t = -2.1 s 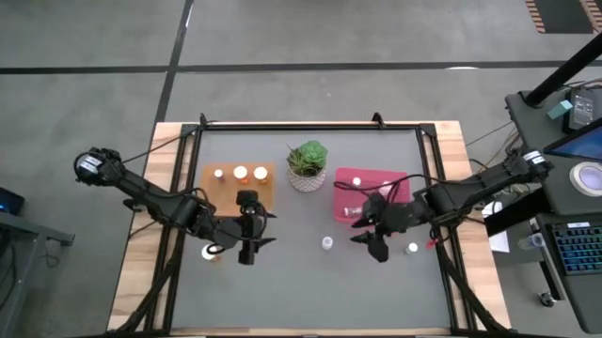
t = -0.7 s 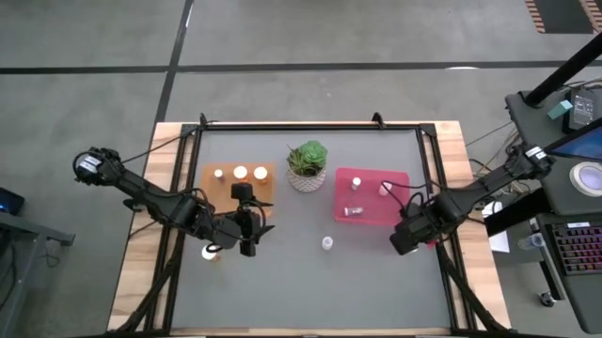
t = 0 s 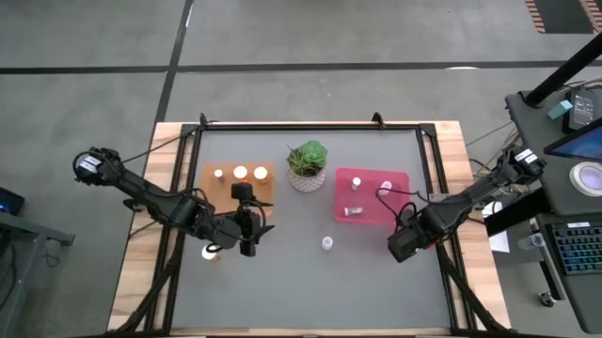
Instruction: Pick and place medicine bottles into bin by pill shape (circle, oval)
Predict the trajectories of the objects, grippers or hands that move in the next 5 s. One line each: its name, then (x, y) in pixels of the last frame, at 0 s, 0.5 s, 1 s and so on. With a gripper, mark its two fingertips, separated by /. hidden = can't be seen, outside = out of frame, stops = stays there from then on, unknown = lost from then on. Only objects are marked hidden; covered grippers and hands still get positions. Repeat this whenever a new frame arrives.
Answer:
small clear bottle with white cap: (411, 248) hidden hidden hidden hidden hidden hidden hidden hidden (397, 205) (397, 205)
robot's right gripper: (409, 255)/(419, 248) (409, 256)/(418, 250) (409, 256)/(414, 252) (402, 264)/(408, 260) (389, 236)/(394, 231) (387, 209)/(391, 203) (388, 199)/(392, 193) (394, 204)/(397, 198) (394, 206)/(397, 200) (391, 207)/(396, 198) (381, 201)/(388, 191)

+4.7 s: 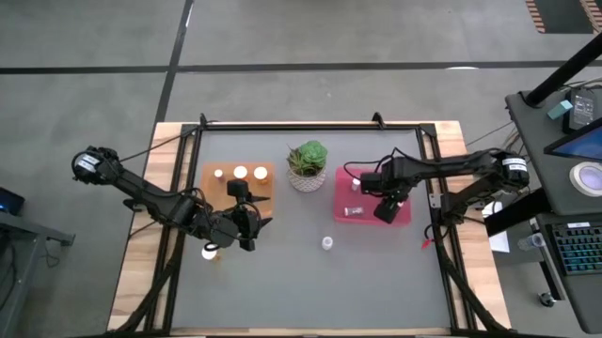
robot's left gripper: (269, 198)/(272, 217) (270, 199)/(273, 217) (271, 199)/(273, 217) (270, 200)/(275, 219) (276, 196)/(281, 214) (281, 181)/(289, 200) (286, 226)/(290, 237) (244, 252)/(255, 260) (210, 239)/(224, 247) (203, 241)/(216, 250) (201, 243)/(214, 254)
robot's right gripper: (388, 206)/(394, 196) (377, 199)/(384, 190) (354, 214)/(358, 203) (336, 222)/(337, 209) (355, 219)/(355, 206) (365, 213)/(365, 201) stops

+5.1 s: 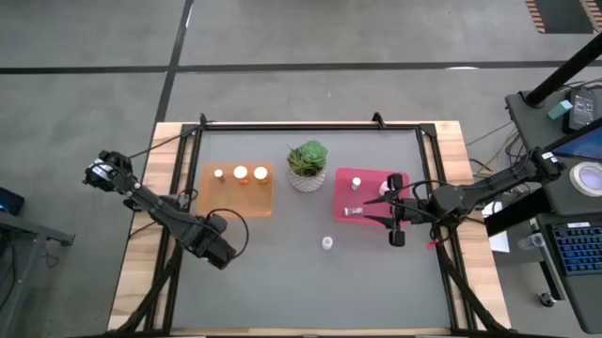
robot's left gripper: (200, 243)/(214, 254) (199, 245)/(213, 258) (201, 248)/(211, 256) (234, 236)/(242, 246) (239, 189)/(247, 199) (226, 183)/(234, 192) (220, 187)/(228, 196) (221, 187)/(228, 197) (218, 187)/(227, 198) (223, 183)/(232, 194) (261, 184)/(266, 199)

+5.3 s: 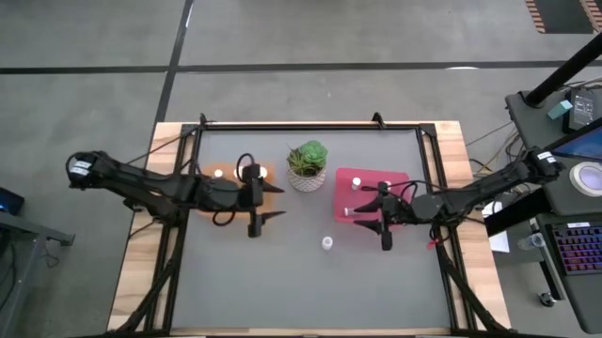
white medicine bottle: (326, 243) (326, 243) (326, 243) (326, 243) (326, 243) (324, 241) (319, 237) (314, 233) (319, 220) (317, 219) (300, 213)
robot's left gripper: (283, 192)/(285, 210) (294, 198)/(295, 217) (293, 198)/(294, 217) (293, 198)/(295, 217) (293, 197)/(295, 216) (293, 197)/(295, 216) (293, 199)/(294, 217) (293, 199)/(294, 218) (292, 201)/(293, 220) (292, 203)/(293, 222) (287, 208)/(286, 226)
robot's right gripper: (353, 222)/(352, 212) (343, 231)/(343, 221) (340, 243)/(340, 230) (329, 252)/(327, 236) (323, 254)/(321, 240) (323, 250)/(322, 241) (321, 239)/(319, 229) (322, 233)/(320, 224) (334, 215)/(327, 206) (325, 218)/(319, 208) (301, 214)/(302, 204)

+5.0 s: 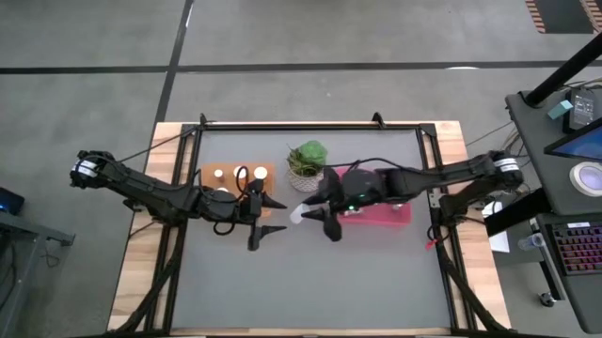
white medicine bottle: (300, 213) (289, 215) (288, 216) (287, 216) (286, 217) (285, 223) (285, 221) (285, 221) (285, 222) (287, 223) (293, 225)
robot's left gripper: (287, 208)/(286, 226) (287, 211)/(287, 228) (286, 212)/(286, 226) (286, 213)/(286, 222) (287, 215)/(287, 224) (289, 221)/(288, 231) (290, 219)/(289, 229) stops
robot's right gripper: (301, 214)/(302, 204) (285, 219)/(285, 209) (285, 219)/(284, 209) (285, 220)/(284, 208) (295, 219)/(294, 201) (305, 231)/(301, 213) (295, 233)/(292, 215) (282, 233)/(280, 215) (281, 230)/(279, 219) (281, 231)/(280, 220) (294, 232)/(292, 222)

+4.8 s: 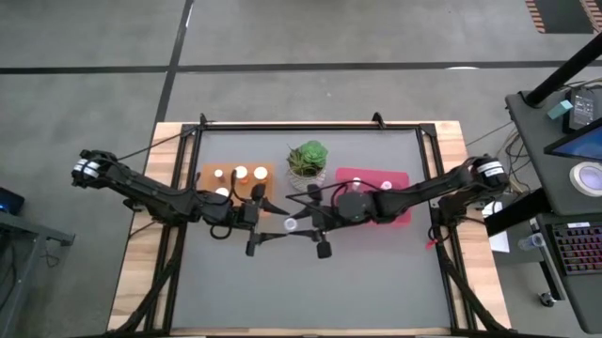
white medicine bottle: (291, 224) (296, 225) (301, 226) (301, 226) (295, 218) (277, 202) (263, 193) (256, 190) stops
robot's left gripper: (289, 216)/(287, 234) (293, 215)/(291, 234) (302, 217)/(301, 236) (302, 221)/(301, 231) (300, 217)/(300, 226) (279, 197)/(282, 204) (253, 185)/(258, 190) (249, 183)/(254, 187) (253, 182)/(258, 187) stops
robot's right gripper: (286, 232)/(285, 220) (298, 235)/(297, 225) (297, 235)/(296, 224) (296, 234)/(295, 224) (300, 232)/(299, 216) (318, 211)/(321, 196) (326, 208)/(328, 193) stops

